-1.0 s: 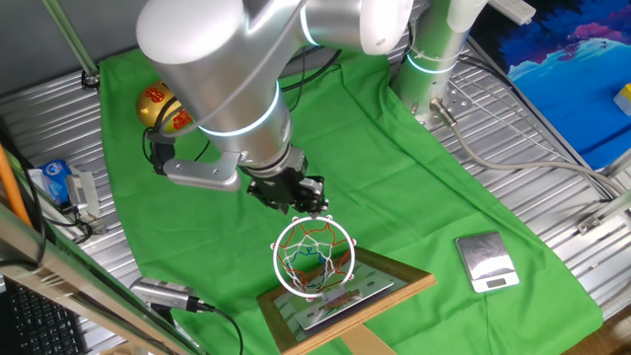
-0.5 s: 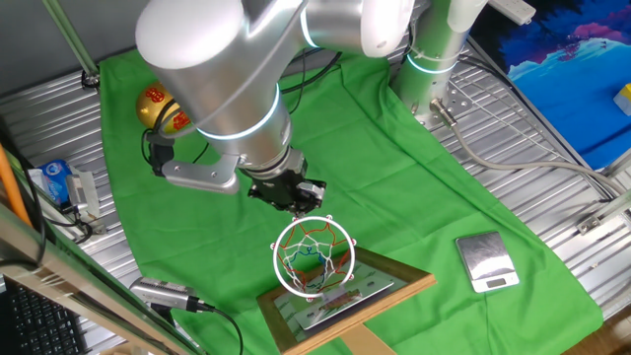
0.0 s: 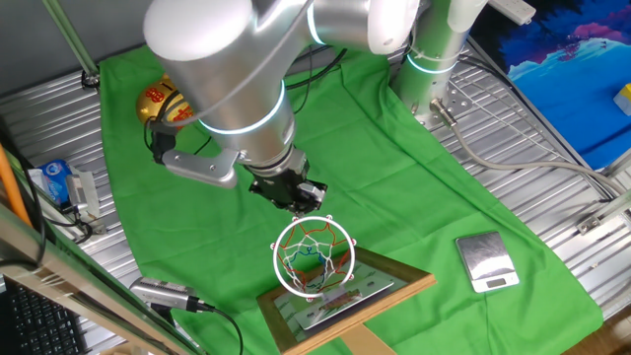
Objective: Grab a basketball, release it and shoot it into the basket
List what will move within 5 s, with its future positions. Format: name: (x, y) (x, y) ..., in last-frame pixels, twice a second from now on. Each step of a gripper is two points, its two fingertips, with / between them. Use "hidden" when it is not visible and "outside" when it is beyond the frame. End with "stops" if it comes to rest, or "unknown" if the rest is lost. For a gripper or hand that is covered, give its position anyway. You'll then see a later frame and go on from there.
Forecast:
gripper: (300, 211)/(300, 211) (299, 211)/(299, 211) (300, 211)/(300, 211) (299, 211)/(299, 211) (299, 210)/(299, 210) (279, 196)/(279, 196) (242, 185)/(242, 185) (229, 185)/(229, 185) (231, 183)/(231, 183) (230, 184)/(230, 184) (226, 181)/(226, 181)

